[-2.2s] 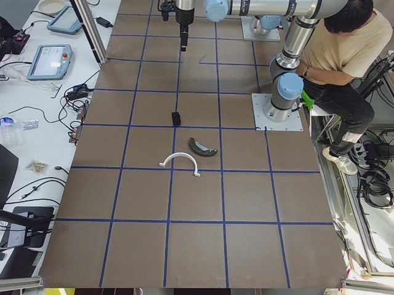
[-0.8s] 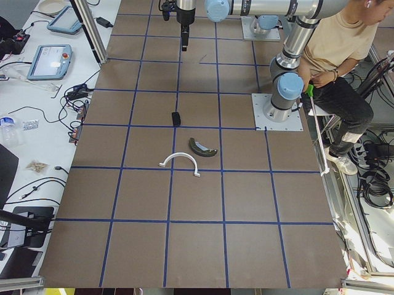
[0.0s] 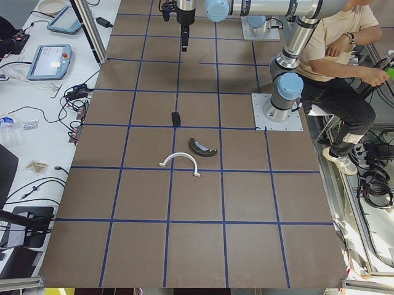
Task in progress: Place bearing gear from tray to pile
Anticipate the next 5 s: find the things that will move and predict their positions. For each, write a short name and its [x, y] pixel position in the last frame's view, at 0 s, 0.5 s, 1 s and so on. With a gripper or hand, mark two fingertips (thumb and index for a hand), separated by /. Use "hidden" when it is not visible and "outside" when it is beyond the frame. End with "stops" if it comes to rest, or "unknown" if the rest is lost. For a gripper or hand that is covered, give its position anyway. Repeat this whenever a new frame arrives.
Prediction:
green-handled reacher stick: [391, 73] hidden hidden hidden [383, 79] [382, 81] [381, 83] [380, 83] [381, 81] [389, 74] hidden
hand (person's right) on the left: [387, 73]/[388, 78] outside outside outside [371, 80]/[372, 85] [369, 81]/[370, 87] [368, 83]/[367, 88] [365, 83]/[365, 88] [368, 80]/[368, 86] [382, 73]/[383, 78] outside
hand (person's left) on the right: [330, 47]/[327, 54] outside outside outside outside outside [389, 26]/[390, 38] outside outside outside outside

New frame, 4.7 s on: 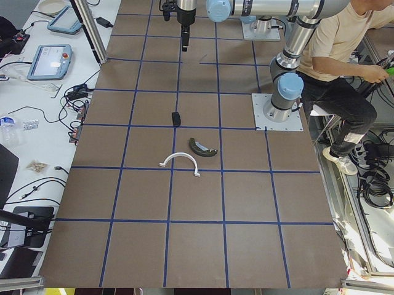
small black bearing gear: hidden hidden hidden hidden hidden [190, 56] [190, 58] [192, 62] [193, 65] stops
robot's right gripper: outside outside outside [184, 9]/[184, 7] [187, 32]/[187, 31] [189, 55]/[190, 54] [193, 63]/[193, 62] [193, 65]/[193, 63] [189, 57]/[189, 49] [183, 32]/[183, 24] [183, 6]/outside

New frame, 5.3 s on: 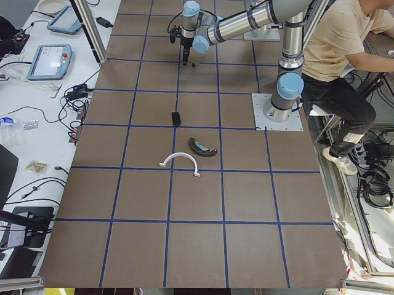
small black bearing gear: [193, 65] [193, 65] [193, 65] [193, 65] [190, 64] [188, 65] [185, 87] [183, 110] [187, 119] [189, 122] [189, 122]
green-handled reacher stick: hidden hidden hidden hidden hidden [391, 75] [390, 76] [389, 77] [383, 75] [382, 74] [385, 76]
hand (person's right) on the left: outside outside outside outside outside [386, 72]/[388, 78] [383, 73]/[384, 79] [380, 74]/[380, 80] [370, 72]/[370, 78] [368, 72]/[369, 78] [375, 74]/[376, 80]
robot's left gripper: [184, 65]/[185, 54] [189, 70]/[191, 60] [191, 71]/[193, 62] [192, 70]/[193, 64] [192, 67]/[192, 66] [178, 72]/[178, 70] [171, 94]/[171, 93] [181, 113]/[181, 111] [189, 123]/[189, 121] [188, 127]/[190, 122] [186, 127]/[188, 114]

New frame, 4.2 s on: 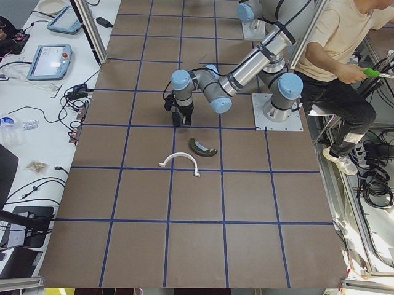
small black bearing gear: hidden hidden hidden hidden hidden hidden hidden [194, 60] [194, 68] stops
green-handled reacher stick: [380, 74] [383, 75] [387, 76] [390, 77] hidden hidden hidden [376, 81] [334, 108] [328, 109] [330, 104]
hand (person's right) on the left: [364, 71]/[365, 77] [371, 73]/[372, 79] [378, 74]/[380, 80] [384, 76]/[385, 82] outside outside outside [367, 70]/[366, 76] [342, 72]/[339, 79] outside outside
hand (person's left) on the right: outside outside outside outside outside outside outside outside [342, 66]/[341, 76] [342, 72]/[340, 80] [342, 79]/[340, 86]
robot's left gripper: [189, 125]/[190, 123] [188, 128]/[189, 120] [182, 117]/[184, 104] [174, 74]/[175, 60] [181, 48]/[182, 36] [186, 50]/[187, 39] [187, 51]/[187, 38] [187, 51]/[187, 39] [188, 52]/[188, 39] [188, 52]/[188, 39] [186, 59]/[186, 47]
robot's right gripper: outside outside outside outside outside [188, 21]/[189, 19] [193, 43]/[194, 41] [194, 62]/[195, 61] [196, 70]/[197, 68] [190, 62]/[194, 57] [186, 32]/[189, 26]

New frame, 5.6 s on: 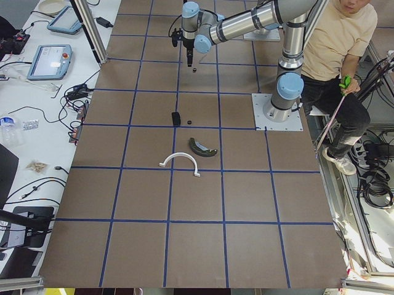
small black bearing gear: [195, 69] [195, 69] [195, 69] [195, 69] [194, 70] [192, 73] [189, 76] [190, 100] [189, 115] [188, 123] [188, 126]
green-handled reacher stick: [334, 112] [333, 112] [332, 111] [332, 109] [334, 108] [341, 121] [348, 134] [360, 159] [373, 208] hidden hidden
hand (person's right) on the left: outside outside outside outside outside outside outside [331, 101]/[320, 101] [364, 154]/[354, 160] outside outside
hand (person's left) on the right: [345, 85]/[344, 93] [344, 86]/[342, 94] [343, 87]/[340, 95] [343, 87]/[340, 95] [347, 88]/[345, 95] [357, 102]/[356, 110] [367, 117]/[366, 126] outside outside outside outside
robot's left gripper: [189, 67]/[189, 56] [191, 72]/[191, 62] [193, 74]/[193, 65] [193, 75]/[194, 66] [194, 76]/[194, 68] [194, 73]/[194, 70] [189, 77]/[189, 74] [190, 102]/[189, 99] [190, 120]/[190, 117] [188, 124]/[188, 121] [188, 126]/[189, 120]
robot's right gripper: [186, 6]/outside outside outside outside stops

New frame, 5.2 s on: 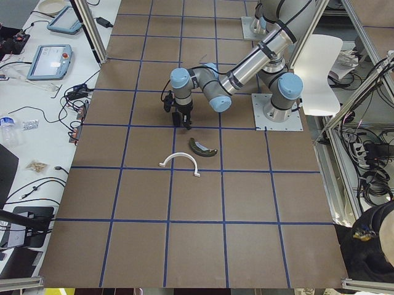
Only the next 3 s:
robot's left gripper: [188, 128]/[189, 118] [185, 122]/[186, 109] [183, 81]/[183, 68] [187, 50]/[189, 38] [185, 47]/[186, 36] stops

